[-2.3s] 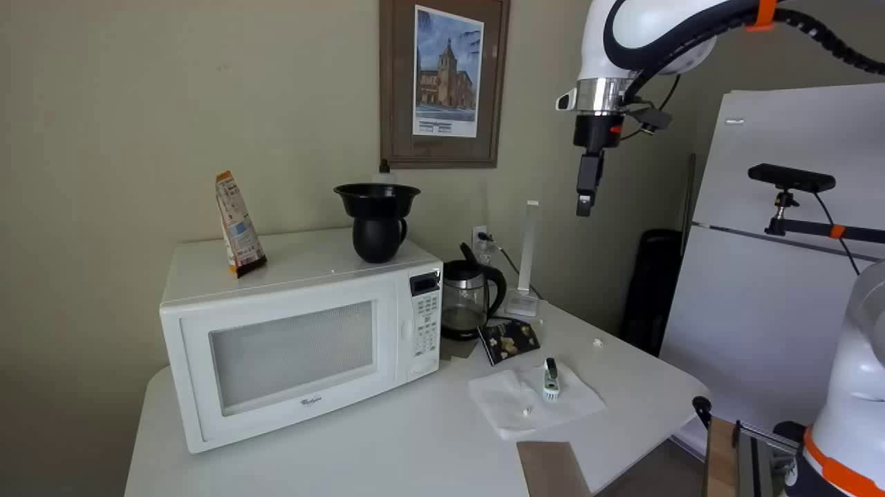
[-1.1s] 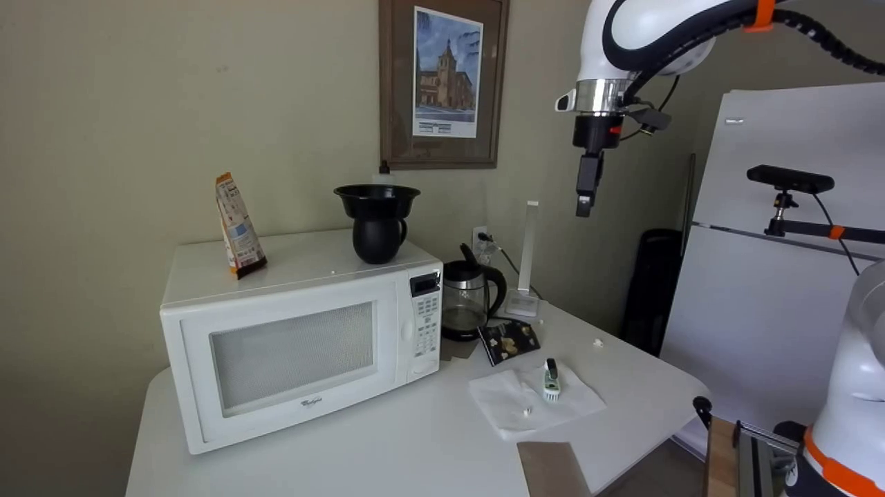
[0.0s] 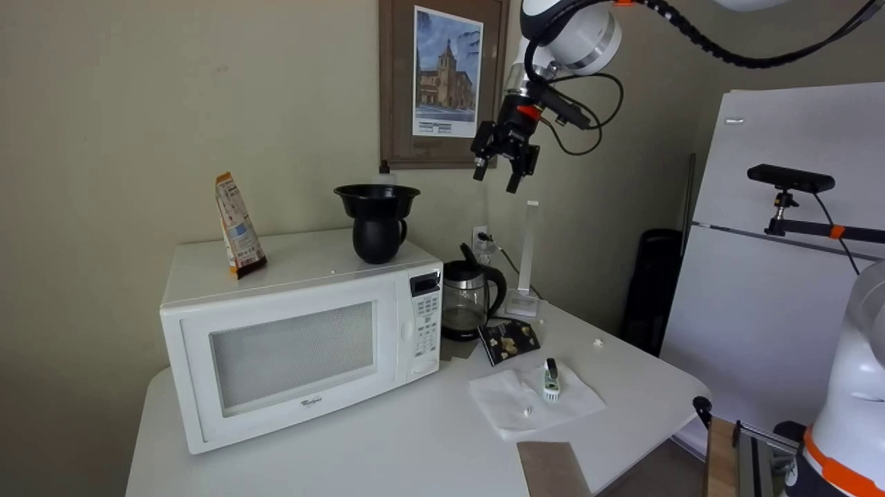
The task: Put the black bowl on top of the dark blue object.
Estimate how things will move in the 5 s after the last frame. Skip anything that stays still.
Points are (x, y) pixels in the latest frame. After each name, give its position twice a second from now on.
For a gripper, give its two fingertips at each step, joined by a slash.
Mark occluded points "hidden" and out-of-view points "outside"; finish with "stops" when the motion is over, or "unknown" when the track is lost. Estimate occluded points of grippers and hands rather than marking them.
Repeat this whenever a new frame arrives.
black bowl of popcorn: (376, 202) (376, 202) (376, 202) (372, 202) (368, 200) (350, 195) (300, 187) (250, 179) (230, 179) (170, 237) (86, 409)
gripper: (511, 193)/(480, 182) (470, 188)/(437, 168) (435, 191)/(403, 170) (418, 198)/(396, 184) (406, 199)/(403, 197) (403, 183)/(401, 181) (369, 154)/(366, 152) (307, 164)/(304, 162) (288, 180)/(286, 177) (260, 207)/(258, 204) (183, 353)/(179, 351)

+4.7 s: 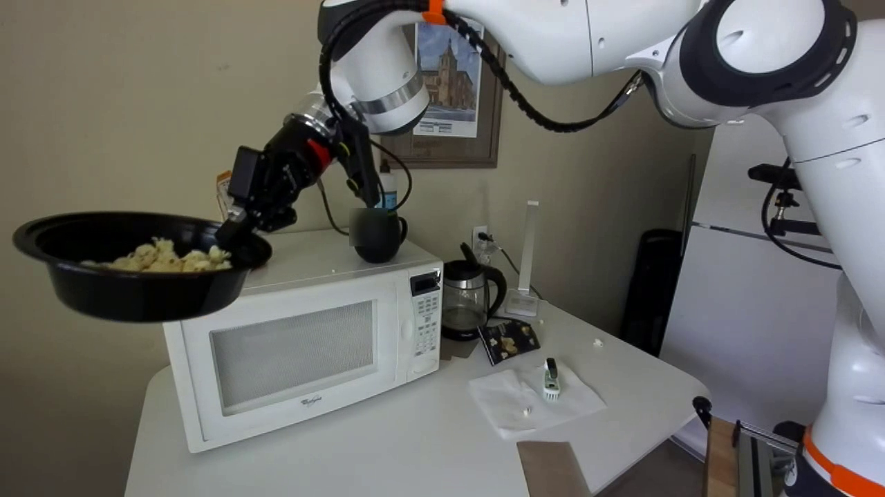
black bowl of popcorn: (144, 264) (98, 429) (133, 491) (146, 493) (182, 496) hidden hidden hidden hidden hidden hidden
gripper: (230, 247)/(227, 244) (174, 404)/(170, 402) (184, 489)/(179, 489) outside outside outside outside outside outside outside (307, 458)/(233, 464)

